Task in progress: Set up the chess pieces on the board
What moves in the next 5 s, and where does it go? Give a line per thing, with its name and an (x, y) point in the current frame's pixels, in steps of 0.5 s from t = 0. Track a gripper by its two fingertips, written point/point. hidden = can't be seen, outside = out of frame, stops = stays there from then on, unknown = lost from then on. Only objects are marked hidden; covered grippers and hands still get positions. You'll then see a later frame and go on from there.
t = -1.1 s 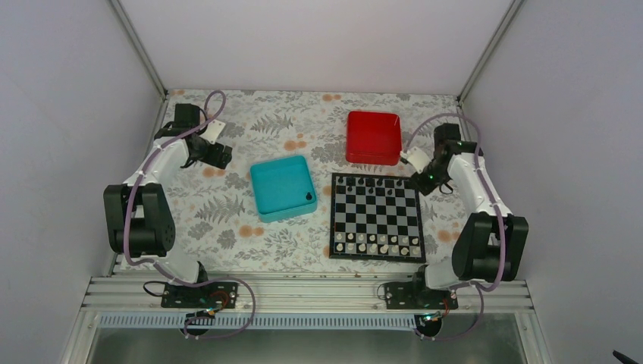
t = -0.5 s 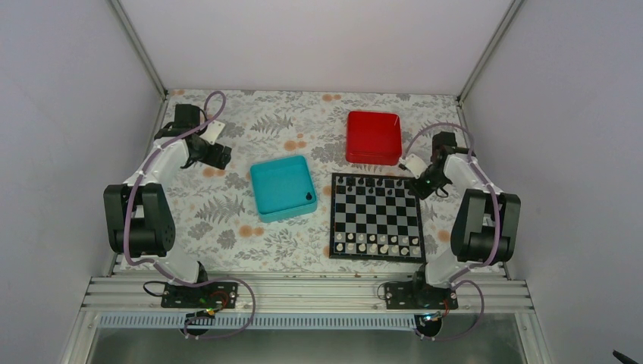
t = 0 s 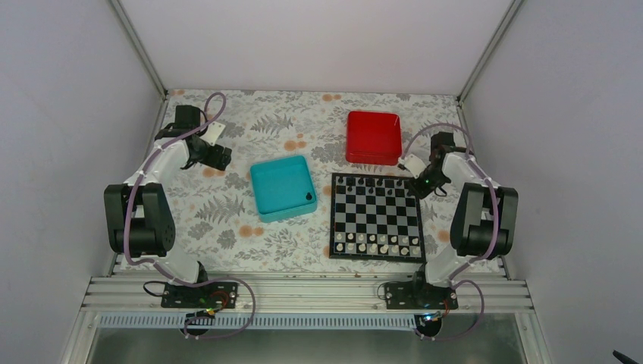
robot's right gripper: (411, 193)/(413, 191) (412, 187)/(418, 182) (334, 166)/(338, 153) (302, 189)/(301, 174) (307, 194)/(304, 185) (309, 199)/(306, 190) (311, 197)/(309, 190) (312, 196)/(310, 192) (307, 190)/(307, 189) (337, 165)/(337, 164) (381, 171)/(381, 170)

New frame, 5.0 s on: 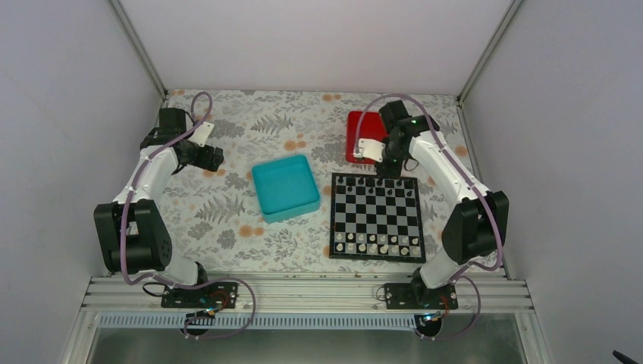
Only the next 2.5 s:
robot's right gripper: (379, 170)/(380, 169) (393, 171)/(394, 170) (392, 173)/(393, 172) (371, 158)/(382, 131) (366, 100)/(396, 80) (364, 114)/(393, 96)

